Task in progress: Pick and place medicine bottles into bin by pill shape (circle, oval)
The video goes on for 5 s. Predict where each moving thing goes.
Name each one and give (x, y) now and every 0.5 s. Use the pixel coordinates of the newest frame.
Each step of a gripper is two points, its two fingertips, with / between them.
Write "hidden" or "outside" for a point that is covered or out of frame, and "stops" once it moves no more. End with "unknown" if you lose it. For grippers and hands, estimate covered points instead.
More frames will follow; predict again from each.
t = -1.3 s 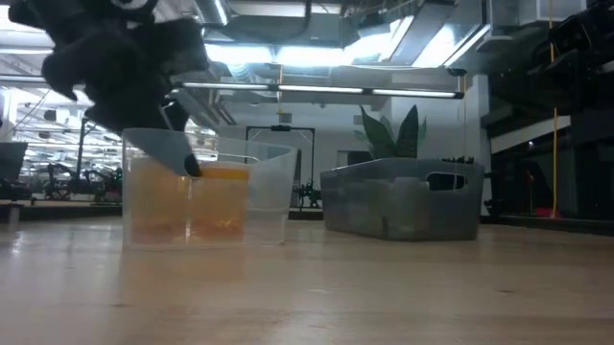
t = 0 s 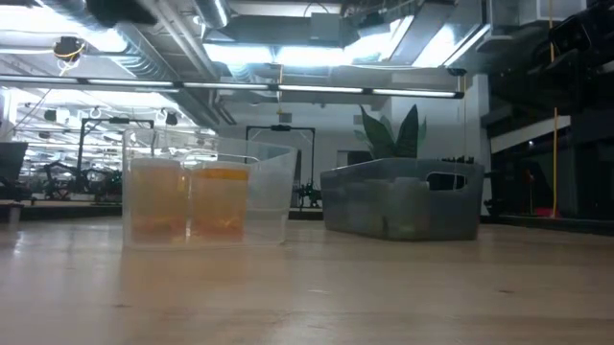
robot's left gripper: (159, 20)/outside (139, 44)/(117, 9) (140, 88)/(118, 61) (149, 98)/(133, 80) (159, 99)/(146, 82) (157, 101)/(140, 83) stops
robot's right gripper: (497, 89)/(493, 91) (497, 89)/(493, 91) (497, 89)/(493, 91) (496, 89)/(492, 91) (476, 101)/(474, 103) stops

